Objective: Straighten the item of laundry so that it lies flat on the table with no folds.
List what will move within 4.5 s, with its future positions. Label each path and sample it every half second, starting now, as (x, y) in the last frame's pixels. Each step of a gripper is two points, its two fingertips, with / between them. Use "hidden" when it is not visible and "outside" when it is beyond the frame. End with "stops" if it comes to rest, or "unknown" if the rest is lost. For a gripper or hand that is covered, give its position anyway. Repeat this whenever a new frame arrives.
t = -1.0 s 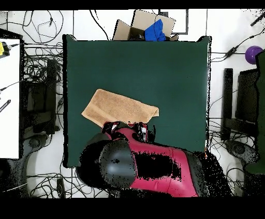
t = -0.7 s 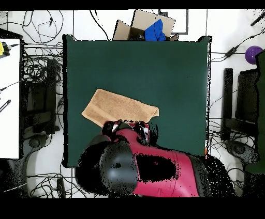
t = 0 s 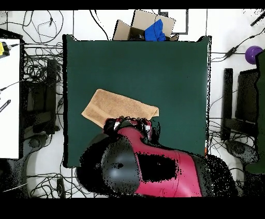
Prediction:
gripper: (130, 117)/(142, 118) (134, 108)/(146, 109) (137, 108)/(149, 109) (144, 103)/(155, 104) (155, 95)/(166, 97) (159, 97)/(170, 99) (173, 94)/(185, 97) (175, 92)/(187, 95) (166, 91)/(177, 93) (146, 85)/(157, 86)

